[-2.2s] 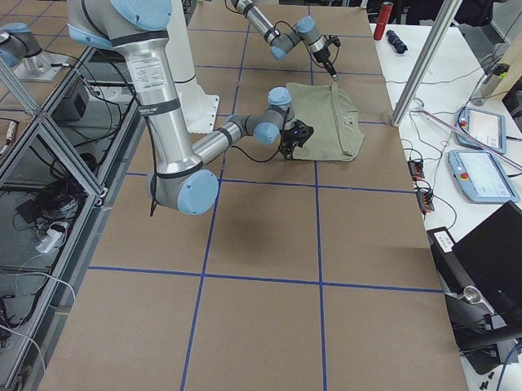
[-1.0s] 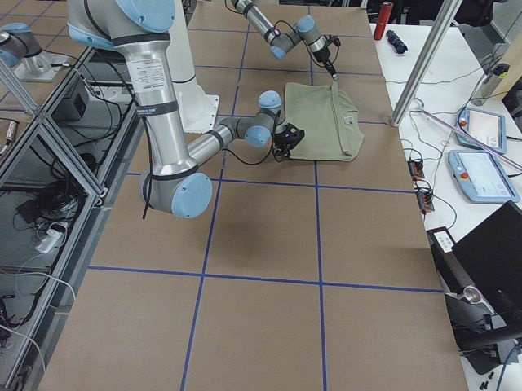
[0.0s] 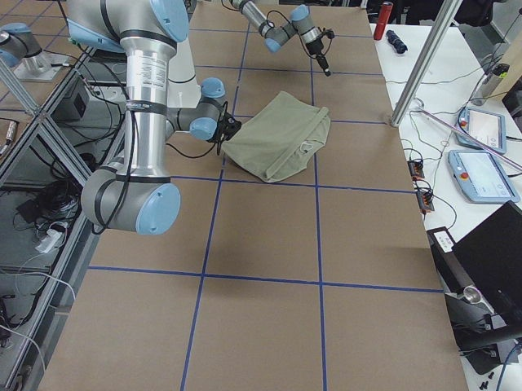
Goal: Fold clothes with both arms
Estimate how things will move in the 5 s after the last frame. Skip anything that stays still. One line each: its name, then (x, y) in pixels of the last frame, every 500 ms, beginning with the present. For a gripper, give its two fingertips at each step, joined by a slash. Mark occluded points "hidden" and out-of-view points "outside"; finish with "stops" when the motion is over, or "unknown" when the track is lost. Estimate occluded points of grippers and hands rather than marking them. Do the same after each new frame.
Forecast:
olive green shirt: (281, 137) (273, 138) (265, 139) (258, 140) (258, 140) (258, 140) (260, 139) (274, 131) (291, 125) (303, 121) (303, 121)
robot's left gripper: (327, 75)/(328, 77) (307, 77)/(309, 77) (278, 89)/(281, 90) (266, 99)/(269, 101) (268, 98)/(271, 100) (271, 97)/(274, 100) (278, 96)/(278, 96) (301, 91)/(301, 91) (337, 92)/(337, 92) (353, 93)/(353, 93) (338, 85)/(341, 85)
robot's right gripper: (217, 142)/(217, 142) (192, 136)/(187, 141) (225, 131)/(210, 143) (253, 126)/(239, 140) (257, 127)/(244, 141) (258, 129)/(245, 143) (259, 130)/(245, 144) (260, 130)/(246, 144) (271, 121)/(257, 135) (276, 114)/(263, 129) (270, 114)/(260, 129)

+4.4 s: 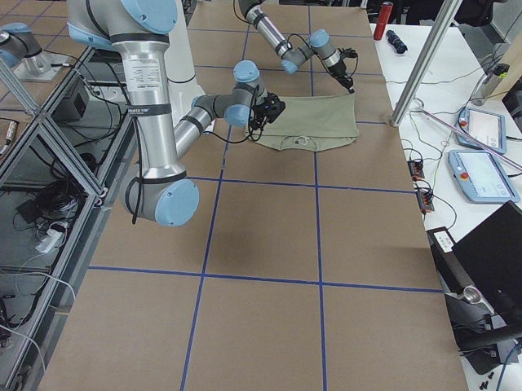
robot's left gripper: (351, 94)/(352, 94) (345, 88)/(347, 88) (329, 79)/(332, 80) (327, 79)/(329, 79) (326, 79)/(328, 80) (325, 78)/(328, 79) (325, 77)/(327, 77) (323, 75)/(325, 75) (319, 74)/(321, 73) stops
robot's right gripper: (275, 114)/(262, 130) (273, 114)/(261, 129) (262, 116)/(257, 129) (255, 119)/(255, 130) (252, 126)/(254, 137) (249, 137)/(252, 147) (246, 147)/(250, 158) (258, 135)/(263, 146) (273, 128)/(278, 139) (278, 130)/(282, 141) (284, 141)/(288, 152)

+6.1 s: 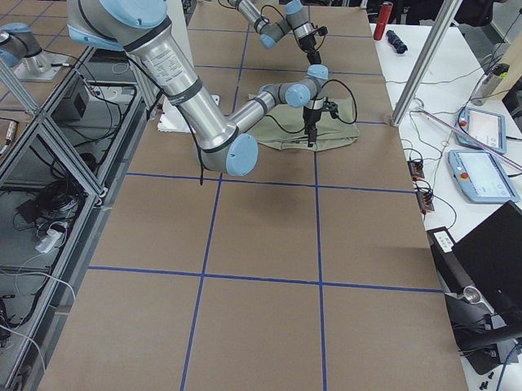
robot's right gripper: (306, 135)/(310, 147) (317, 133)/(321, 144) (327, 142)/(332, 153) (333, 137)/(336, 148) (304, 122)/(299, 135) (274, 122)/(264, 135) (262, 128)/(251, 140) (258, 127)/(247, 139) (257, 128)/(245, 139) (256, 129)/(245, 141) (256, 132)/(246, 142)

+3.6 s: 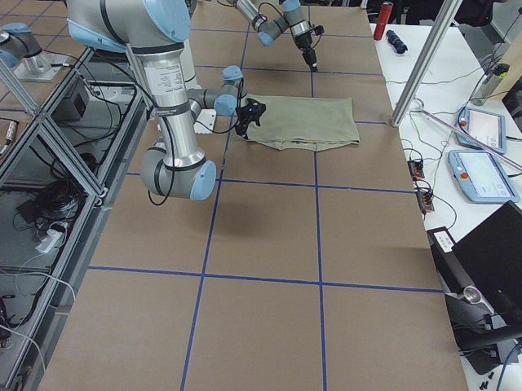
robot's left gripper: (313, 73)/(315, 73) (313, 73)/(315, 73) (313, 72)/(315, 72) (313, 72)/(315, 72) (313, 71)/(315, 71) (313, 71)/(315, 71) (312, 71)/(314, 71) (312, 71)/(314, 71) (312, 71)/(314, 71) (311, 70)/(313, 69) (290, 71)/(293, 69)
robot's right gripper: (258, 127)/(247, 139) (256, 128)/(245, 139) (256, 130)/(245, 141) (256, 133)/(246, 142) (255, 133)/(246, 142) (255, 133)/(247, 141) (255, 134)/(249, 140) (254, 137)/(252, 138) (255, 135)/(254, 136) (255, 132)/(254, 133) (254, 131)/(253, 132)

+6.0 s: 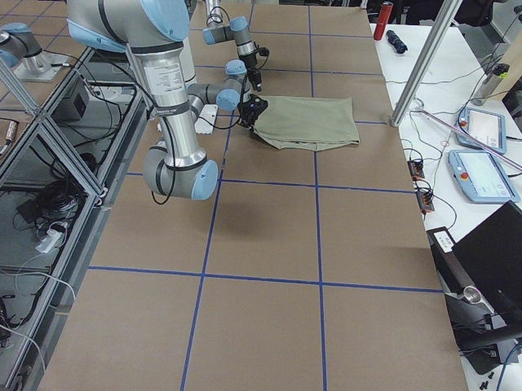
olive green shirt: (304, 122) (304, 122) (304, 122) (303, 121) (294, 120) (285, 118) (278, 118) (284, 120) (289, 122) (293, 123) (296, 121)
robot's left gripper: (256, 92)/(260, 93) (251, 94)/(254, 96) (249, 96)/(252, 98) (250, 97)/(251, 98) (251, 91)/(251, 91) (236, 84)/(236, 84) (224, 82)/(224, 82) (242, 73)/(242, 73) (274, 71)/(274, 71) (293, 78)/(293, 78) (305, 84)/(305, 84)
robot's right gripper: (253, 130)/(252, 131) (253, 130)/(252, 131) (253, 130)/(252, 131) (253, 130)/(252, 131) (252, 127)/(251, 128) (237, 115)/(236, 116) (227, 112)/(226, 113) (246, 106)/(245, 107) (279, 112)/(278, 113) (301, 121)/(300, 122) (311, 127)/(310, 128)

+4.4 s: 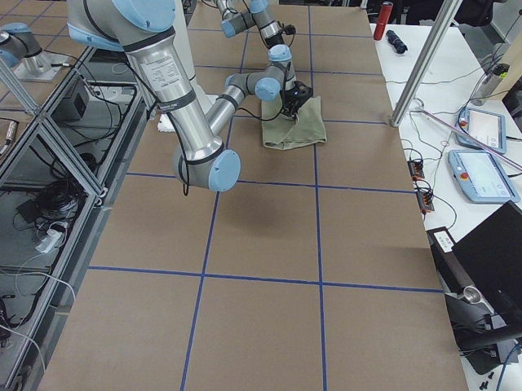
robot's left gripper: (289, 76)/(289, 76) (301, 82)/(301, 82) (322, 83)/(323, 84) (329, 77)/(331, 79) (328, 64)/(329, 67) (325, 36)/(323, 38) (320, 7)/(318, 9) (315, 1)/(313, 4) (305, 1)/(303, 6) outside/(300, 1) outside
robot's right gripper: (296, 118)/(295, 119) (309, 125)/(308, 126) (327, 132)/(323, 138) (346, 138)/(340, 152) (350, 161)/(348, 179) (353, 204)/(356, 228) (348, 234)/(354, 263) (339, 232)/(343, 260) (316, 225)/(318, 252) (304, 226)/(305, 253) (295, 228)/(297, 255)

